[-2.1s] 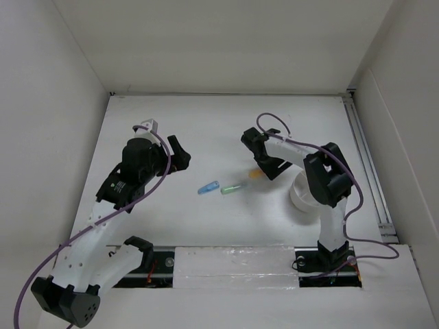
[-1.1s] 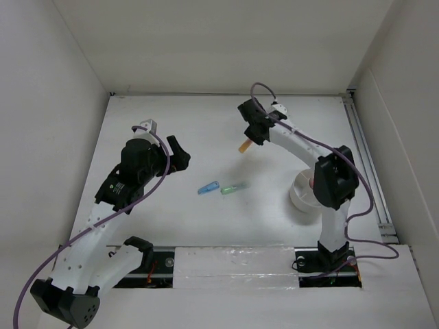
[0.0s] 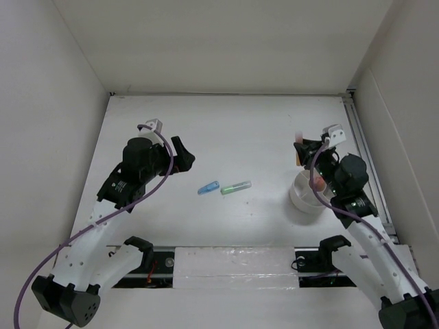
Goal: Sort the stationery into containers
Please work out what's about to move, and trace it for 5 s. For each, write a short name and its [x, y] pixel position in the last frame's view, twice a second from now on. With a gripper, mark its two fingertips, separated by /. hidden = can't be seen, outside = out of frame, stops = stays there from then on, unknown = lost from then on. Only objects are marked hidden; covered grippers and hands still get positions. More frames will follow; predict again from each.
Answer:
orange highlighter: [299, 149] [298, 162] [303, 162] [303, 165] [302, 168] [303, 170] [303, 170] [304, 171] [304, 170] [303, 171] [303, 174]
robot's right gripper: [295, 142]/[300, 140] [295, 155]/[300, 152] [301, 154]/[306, 153] [305, 155]/[311, 155] [301, 161]/[306, 161] [307, 162]/[313, 162] [307, 163]/[312, 163] [304, 162]/[309, 162] [303, 162]/[309, 162] [303, 162]/[309, 162] [301, 165]/[306, 165]

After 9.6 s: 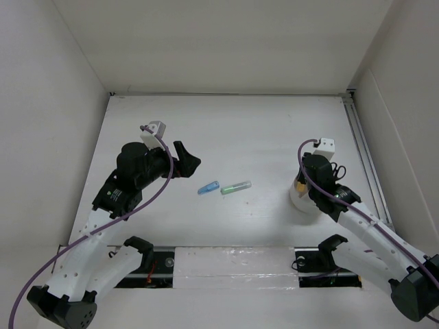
robot's left gripper: [177, 158]/[200, 160] [177, 158]/[200, 160] [177, 158]/[200, 160] [177, 158]/[200, 160] [177, 158]/[199, 160] [177, 158]/[199, 159] [165, 157]/[189, 153] [159, 157]/[183, 152] stops
robot's right gripper: [302, 166]/[308, 167] [301, 167]/[307, 167] [302, 167]/[308, 168] [301, 167]/[308, 168] [301, 166]/[309, 168] [296, 167]/[306, 168] [269, 160]/[295, 162] [237, 153]/[258, 164] [243, 171]/[257, 184] [240, 179]/[249, 190] [239, 183]/[243, 187]

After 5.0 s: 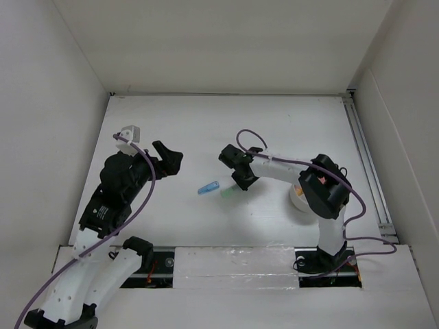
green highlighter: [235, 188] [249, 171] [297, 168] [310, 166] [308, 168] [305, 171] [303, 172] hidden hidden hidden [302, 179]
robot's right gripper: [239, 182]/[243, 187] [251, 159]/[256, 161] [303, 160]/[310, 161] [313, 157]/[320, 158] [305, 154]/[312, 154] [302, 160]/[309, 160] [303, 164]/[310, 165] stops

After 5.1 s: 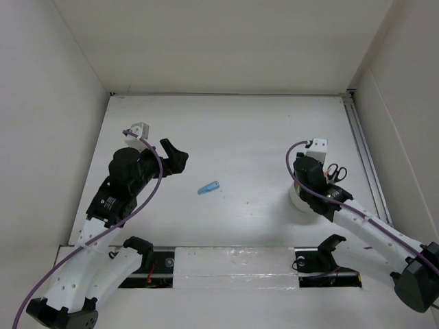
blue correction tape pen: [209, 188] [209, 188] [209, 188] [209, 188] [209, 188] [209, 188] [209, 188] [209, 188] [211, 190] [214, 192] [218, 193]
robot's left gripper: [163, 157]/[186, 153] [166, 158]/[190, 155] [182, 169]/[205, 168] [188, 183]/[210, 183] [189, 181]/[211, 183] [194, 181]/[215, 185] [197, 184]/[218, 190] [205, 183]/[226, 192] [205, 184]/[223, 190] [211, 191]/[230, 199] [217, 193]/[225, 196]
robot's right gripper: [301, 164]/[311, 165] [288, 149]/[314, 152] [283, 151]/[308, 151] [282, 168]/[304, 158] [277, 174]/[298, 162] [278, 172]/[299, 161] [278, 172]/[300, 160] [279, 172]/[301, 160] stops

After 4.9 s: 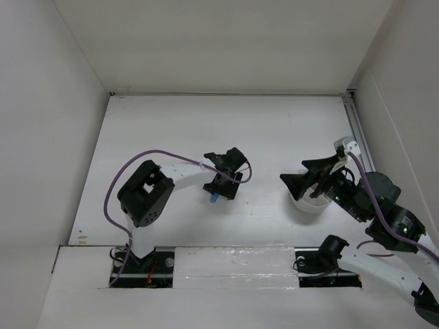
blue correction tape pen: [217, 193] [220, 193] [241, 190] [265, 182] [290, 180] [314, 178] [320, 188] [319, 191] [318, 192] [318, 194] [316, 196]
robot's left gripper: [214, 193]/[228, 198] [219, 193]/[223, 195] [238, 192]/[242, 193] [272, 171]/[276, 173] [298, 169]/[302, 171] [314, 181]/[316, 184] [320, 190]/[322, 193] [319, 193]/[321, 196] [319, 193]/[321, 197] [317, 194]/[319, 198] [310, 187]/[318, 203]
robot's right gripper: [281, 173]/[302, 161] [284, 173]/[304, 161] [293, 169]/[315, 159] [327, 155]/[352, 153] [332, 155]/[359, 155] [343, 156]/[370, 157] [343, 157]/[371, 158] [344, 157]/[372, 158] [342, 158]/[370, 158] stops

